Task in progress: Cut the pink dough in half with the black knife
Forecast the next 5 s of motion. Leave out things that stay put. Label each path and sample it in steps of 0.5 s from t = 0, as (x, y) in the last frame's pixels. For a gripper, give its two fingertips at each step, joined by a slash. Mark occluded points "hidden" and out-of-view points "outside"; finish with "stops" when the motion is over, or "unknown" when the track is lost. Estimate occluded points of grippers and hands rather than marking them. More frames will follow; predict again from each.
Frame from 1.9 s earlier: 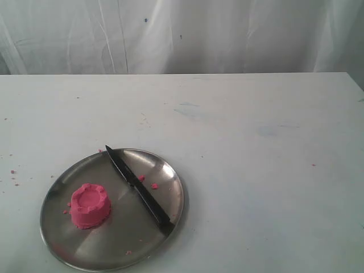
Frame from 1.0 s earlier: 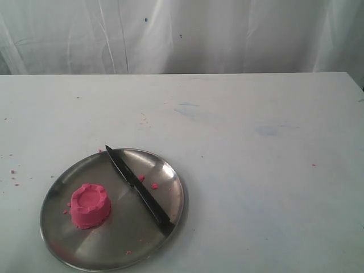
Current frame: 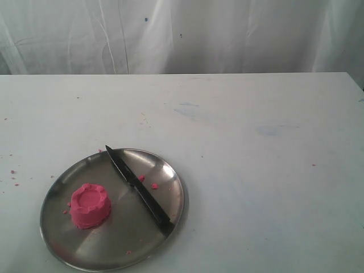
black knife: (140, 189) (140, 189) (140, 189) (140, 189) (140, 189) (140, 189) (140, 189) (137, 185) (149, 192) (158, 200) (158, 205)
robot's right gripper: outside outside (330, 92)/(330, 92) (215, 172)/(215, 172) (156, 220)/(166, 205) (141, 190)/(157, 172) (143, 203)/(159, 185) (146, 199)/(155, 188) (153, 198)/(162, 188) (171, 218)/(179, 208) (169, 221)/(178, 210)

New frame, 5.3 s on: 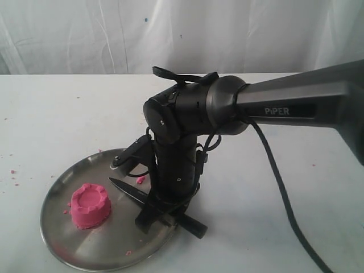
black knife: (159, 207) (159, 207) (159, 207) (159, 207) (159, 207) (159, 207) (159, 207) (158, 206) (160, 199) (165, 176) (164, 158)
robot's right gripper: (169, 222)/(178, 210) (166, 222)/(180, 205) (198, 151)/(212, 133) (267, 148)/(268, 148) (236, 164)/(236, 164) (191, 219)/(208, 212) (177, 240)/(194, 233) (183, 239)/(190, 236) (191, 235)/(196, 231) (194, 205)/(200, 201) (195, 173)/(203, 166)

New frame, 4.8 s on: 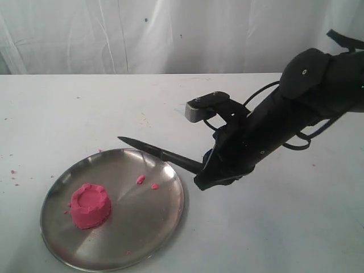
black knife: (169, 157) (156, 159) (143, 161) (132, 162) (131, 155) (145, 142) (166, 136) (167, 145) (167, 145) (164, 153) (125, 193)
pink dough: (90, 206) (90, 206) (90, 206) (90, 206) (90, 206) (90, 206) (90, 206) (92, 204) (100, 197) stops
robot's left gripper: outside outside outside outside outside outside/(2, 171) (29, 214)/(31, 215) (65, 230)/(67, 232) (83, 218)/(84, 220) (81, 169)/(82, 171) (71, 159)/(72, 161)
robot's right gripper: (196, 185)/(203, 179) (187, 174)/(195, 166) (172, 208)/(179, 197) (168, 200)/(176, 190) (161, 193)/(170, 185) (166, 189)/(175, 181) (192, 185)/(201, 178) (192, 183)/(201, 177) (192, 183)/(201, 177) (191, 188)/(199, 181) (158, 224)/(164, 214)

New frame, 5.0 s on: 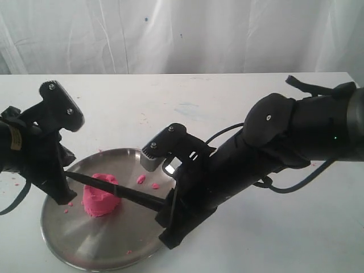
robot's left gripper: (71, 159)/(72, 161) (64, 154)/(67, 154) (78, 149)/(80, 150) (80, 161)/(82, 161) (85, 164)/(87, 164) (85, 171)/(87, 171) (87, 171)/(89, 171) (87, 168)/(89, 168) (83, 164)/(85, 165) (82, 165)/(84, 165) (94, 171)/(96, 171)
robot's right gripper: (158, 224)/(164, 214) (161, 218)/(167, 208) (164, 215)/(170, 206) (165, 219)/(171, 210) (165, 219)/(171, 210) (165, 219)/(171, 210) (167, 228)/(173, 219) stops

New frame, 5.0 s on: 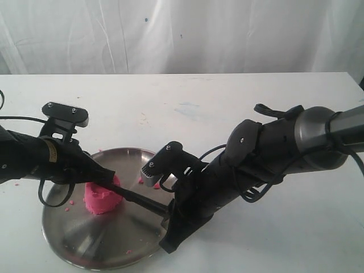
robot's left gripper: (94, 171)/(96, 171) (89, 167)/(91, 168) (88, 176)/(90, 176) (94, 173)/(96, 174) (91, 160)/(93, 161) (86, 165)/(88, 165) (90, 167)/(92, 167) (96, 170)/(98, 170) (85, 140)/(87, 140) (69, 167)/(71, 168) (82, 165)/(84, 166)

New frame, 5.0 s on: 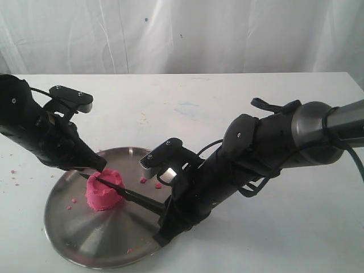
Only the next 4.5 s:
robot's left gripper: (82, 165)/(84, 166) (89, 172)/(91, 172) (91, 172)/(93, 172) (93, 179)/(94, 179) (92, 178)/(94, 178) (92, 178)/(94, 178) (92, 178)/(94, 178) (92, 178)/(94, 178) (94, 172)/(95, 172) (86, 117)/(88, 117)
robot's right gripper: (163, 226)/(169, 218) (164, 226)/(170, 218) (164, 226)/(171, 219) (165, 227)/(172, 220) (166, 233)/(172, 225) stops

